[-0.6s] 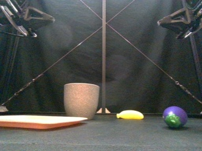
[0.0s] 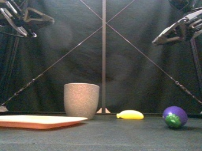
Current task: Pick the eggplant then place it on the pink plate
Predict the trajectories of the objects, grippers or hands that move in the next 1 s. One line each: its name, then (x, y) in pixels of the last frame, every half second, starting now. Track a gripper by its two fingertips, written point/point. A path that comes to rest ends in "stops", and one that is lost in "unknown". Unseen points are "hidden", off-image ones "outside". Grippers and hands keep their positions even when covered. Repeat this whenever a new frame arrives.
left gripper: (54, 20)/(53, 22) (54, 24)/(54, 26) (54, 25)/(54, 27)
right gripper: (153, 43)/(155, 44) (153, 74)/(173, 71) (160, 95)/(192, 94)

